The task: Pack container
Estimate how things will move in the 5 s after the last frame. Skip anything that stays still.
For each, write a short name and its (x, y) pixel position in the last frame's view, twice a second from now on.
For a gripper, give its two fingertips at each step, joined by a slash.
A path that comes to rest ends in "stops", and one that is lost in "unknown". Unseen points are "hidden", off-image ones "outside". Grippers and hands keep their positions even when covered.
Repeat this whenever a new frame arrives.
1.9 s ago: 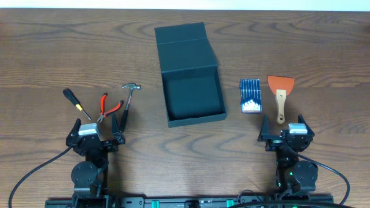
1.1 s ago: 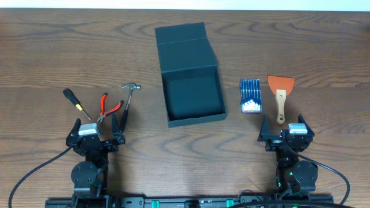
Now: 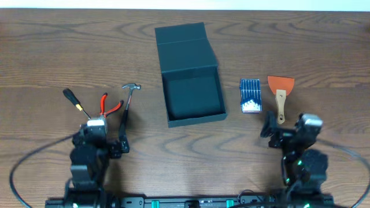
orange scraper with wooden handle: (281, 96) (281, 96) (281, 96) (281, 96) (281, 96) (281, 96) (267, 94) (234, 89) (202, 84) (187, 87) (189, 90)
robot's left gripper: (91, 127)/(122, 125) (81, 88)/(114, 86) (73, 96)/(104, 91) stops
robot's right gripper: (270, 110)/(300, 114) (281, 61)/(312, 64) (272, 77)/(299, 81) (272, 93)/(296, 96) (269, 96)/(290, 100) (274, 98)/(285, 100) (279, 91)/(288, 93) (224, 60)/(231, 52) (191, 84)/(191, 74) (190, 92)/(188, 84) (189, 97)/(190, 72)

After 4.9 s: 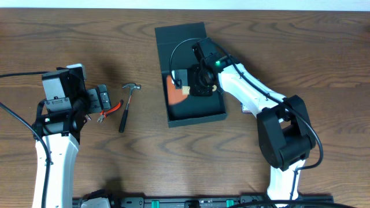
blue precision screwdriver set: (251, 96) (251, 96) (251, 96) (250, 96) (249, 96) (249, 96) (249, 96) (251, 97) (251, 92) (243, 82) (209, 79)
robot's right gripper: (191, 93)/(191, 79) (198, 78)/(209, 46) (249, 71)/(277, 65) (245, 85)/(270, 90) (239, 90)/(264, 92) (238, 92)/(261, 92) (237, 93)/(260, 93) (242, 95)/(257, 94) (242, 96)/(258, 96) (236, 74)/(253, 71) (198, 87)/(205, 69)

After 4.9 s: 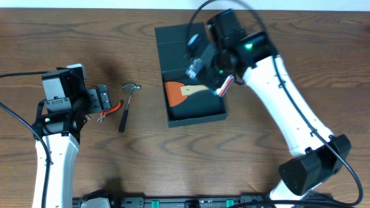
blue precision screwdriver set: (210, 77) (202, 92) (197, 103) (197, 109) stops
small claw hammer: (128, 107) (128, 107) (128, 107) (128, 107) (128, 107) (128, 107) (128, 107) (128, 107) (127, 105) (125, 101) (124, 97)
robot's left gripper: (74, 96)/(104, 92) (74, 96)/(104, 92) (74, 96)/(104, 92) (74, 96)/(104, 92) (74, 97)/(105, 92) (80, 103)/(110, 98) (109, 84)/(136, 91) (118, 89)/(137, 94) (123, 96)/(137, 100) (128, 97)/(133, 98) (129, 100)/(129, 100)
robot's right gripper: (200, 83)/(211, 66) (193, 97)/(191, 79) (197, 116)/(193, 99) (199, 114)/(199, 90) (248, 47)/(274, 36) (281, 60)/(306, 65) (280, 61)/(305, 66) (280, 61)/(304, 67) stops

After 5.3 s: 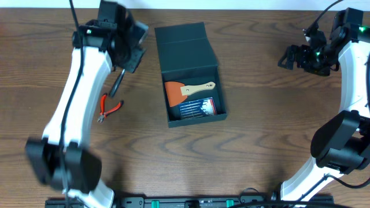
small claw hammer: (123, 72) hidden hidden hidden (192, 99) stops
red-handled pliers: (108, 109) (108, 109) (108, 109) (108, 109) (108, 109) (108, 109) (108, 109) (108, 109) (108, 109) (110, 109) (116, 95)
robot's left gripper: (133, 56)/(133, 57) (202, 73)/(203, 74) (202, 87)/(202, 87) (202, 89)/(202, 89) (199, 91)/(203, 99) (187, 67)/(194, 77) (102, 73)/(115, 77) (95, 95)/(105, 96) (101, 99)/(110, 100) (105, 103)/(106, 103) (108, 94)/(109, 94)

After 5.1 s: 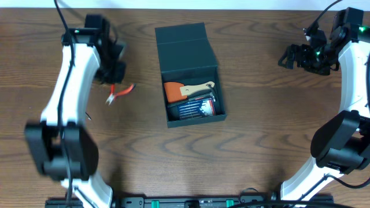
red-handled pliers: (118, 91) (171, 84) (195, 94) hidden (195, 85) (195, 85) (195, 85) (195, 85) (195, 85) (195, 85) hidden
black and yellow screwdriver: (76, 103) (76, 103) (76, 103) (76, 103) hidden (76, 103) (77, 104) (79, 104) (80, 101) (88, 97) (136, 100)
robot's left gripper: (117, 76)/(117, 76) (200, 74)/(200, 75) (200, 82)/(200, 82) (181, 59)/(194, 84) (61, 63)/(95, 77) (51, 108)/(82, 104) (65, 104)/(85, 97) (72, 100)/(82, 94) (77, 99)/(78, 99) (82, 68)/(84, 68) (180, 80)/(180, 81)

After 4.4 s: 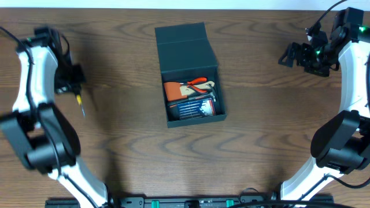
black and yellow screwdriver: (78, 96) (126, 99) (174, 102) (185, 105) (191, 106) hidden (195, 105) stops
robot's left gripper: (78, 85)/(79, 84) (166, 72)/(166, 73) (193, 99)/(193, 100) (194, 103)/(194, 106) (204, 106)/(204, 108) (202, 100)/(204, 109) (160, 49)/(161, 50) (127, 40)/(127, 41) (140, 54)/(140, 54) (151, 66)/(151, 66) (166, 58)/(166, 58)
robot's right gripper: (279, 62)/(304, 69) (280, 60)/(304, 68) (280, 60)/(304, 68) (280, 61)/(304, 68) (280, 61)/(304, 68) (279, 62)/(304, 69) (281, 50)/(301, 59) (243, 39)/(243, 39) (227, 50)/(227, 50) (215, 58)/(215, 58) (211, 56)/(211, 56)

